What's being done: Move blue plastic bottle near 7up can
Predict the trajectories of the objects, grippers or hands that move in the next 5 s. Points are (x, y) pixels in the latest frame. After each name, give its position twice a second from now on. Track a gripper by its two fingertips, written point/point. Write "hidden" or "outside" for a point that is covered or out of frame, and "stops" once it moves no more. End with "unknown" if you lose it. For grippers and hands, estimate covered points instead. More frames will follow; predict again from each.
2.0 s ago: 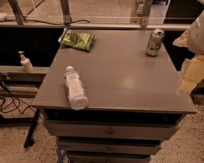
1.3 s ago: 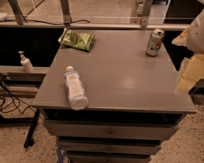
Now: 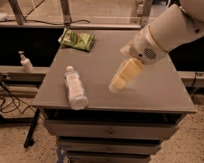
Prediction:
clear plastic bottle with blue label: (76, 89) (76, 89) (76, 89) (76, 89) (76, 89) (76, 89) (76, 89) (75, 89) (69, 93) (73, 91) (79, 89)
robot gripper: (112, 89)/(121, 50) (110, 87)/(120, 50) (102, 90)/(116, 58) (88, 93)/(107, 65) (75, 91)/(100, 66) (65, 93)/(94, 69) (56, 95)/(86, 71) (51, 94)/(78, 72) (53, 90)/(68, 78) (59, 88)/(68, 79) (66, 86)/(74, 77)

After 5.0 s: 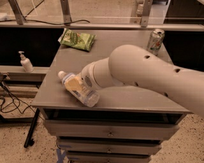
clear plastic bottle with blue label: (79, 89) (93, 81) (105, 76) (114, 72) (120, 67) (135, 56) (149, 51) (159, 52) (166, 53) (166, 54) (166, 55)
robot gripper: (66, 86)/(74, 77) (80, 78)/(88, 70) (92, 74)/(100, 64) (102, 71)/(110, 59) (108, 67)/(117, 54) (124, 57)/(132, 43) (138, 52)/(144, 38) (149, 53)/(154, 40) (157, 55)/(161, 41) (158, 57)/(161, 43) (160, 59)/(160, 46)

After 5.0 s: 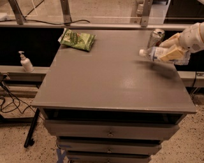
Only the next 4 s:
clear plastic bottle with blue label: (166, 55) (167, 55) (167, 54) (169, 55) (171, 56) stops
robot gripper: (160, 59)/(160, 46) (161, 58)/(162, 45) (162, 58)/(162, 45) (162, 60)/(163, 42) (162, 62)/(164, 39) (164, 66)/(166, 36) (163, 67)/(166, 37) (172, 59)/(182, 25) (182, 50)/(199, 12)

